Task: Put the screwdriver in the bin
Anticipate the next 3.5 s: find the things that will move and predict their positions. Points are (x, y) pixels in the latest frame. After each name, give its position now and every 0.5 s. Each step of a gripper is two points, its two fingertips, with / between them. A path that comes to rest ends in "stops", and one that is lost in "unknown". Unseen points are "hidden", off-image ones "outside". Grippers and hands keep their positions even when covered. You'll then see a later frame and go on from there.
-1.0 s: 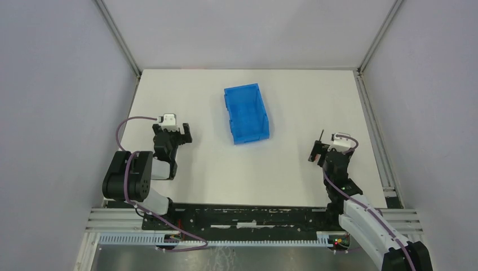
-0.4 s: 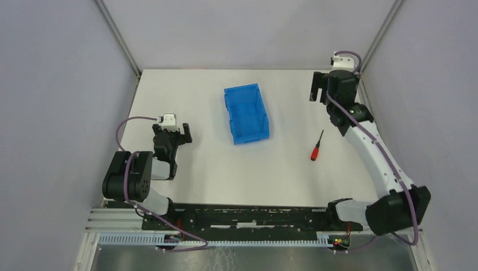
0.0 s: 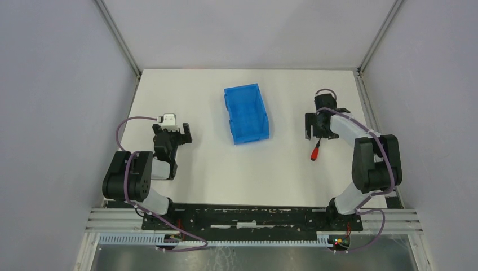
red-handled screwdriver: (317, 146) (319, 136) (321, 99) (261, 96) (245, 116) (242, 124) (236, 125) (236, 125)
right gripper: (308, 138)/(335, 138) (315, 134)/(324, 134) (319, 98)/(324, 98) (261, 101)/(266, 98) (243, 115)/(247, 113) (262, 123)/(284, 122) (307, 143)/(340, 145) (311, 153)/(344, 158)

